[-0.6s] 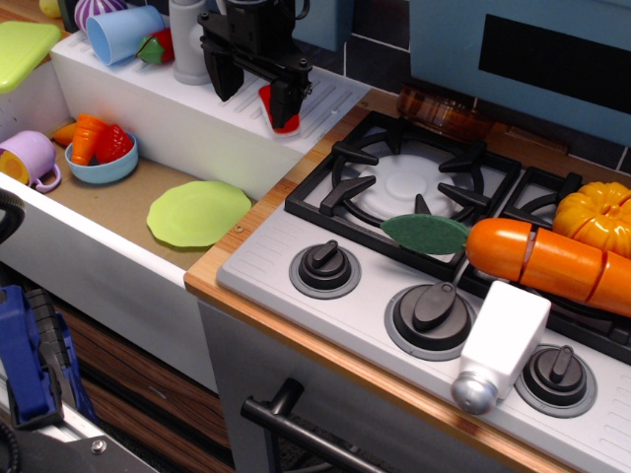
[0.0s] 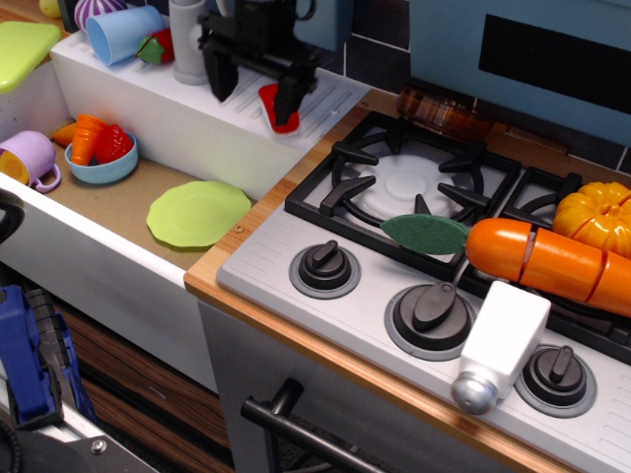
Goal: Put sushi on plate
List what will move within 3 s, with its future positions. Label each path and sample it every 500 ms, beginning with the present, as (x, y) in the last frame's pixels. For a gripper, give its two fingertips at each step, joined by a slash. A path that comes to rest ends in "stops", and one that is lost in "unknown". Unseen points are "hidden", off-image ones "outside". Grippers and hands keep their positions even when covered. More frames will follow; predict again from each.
red and white sushi: (279, 109) (279, 109) (278, 109) (274, 113) (249, 137) (206, 167) (180, 185)
black robot gripper: (222, 100)/(281, 125) (241, 90)/(302, 109) (246, 99)/(303, 114) (246, 111)/(298, 125) (232, 131)/(273, 146) (192, 160)/(232, 174) (168, 176)/(207, 190)

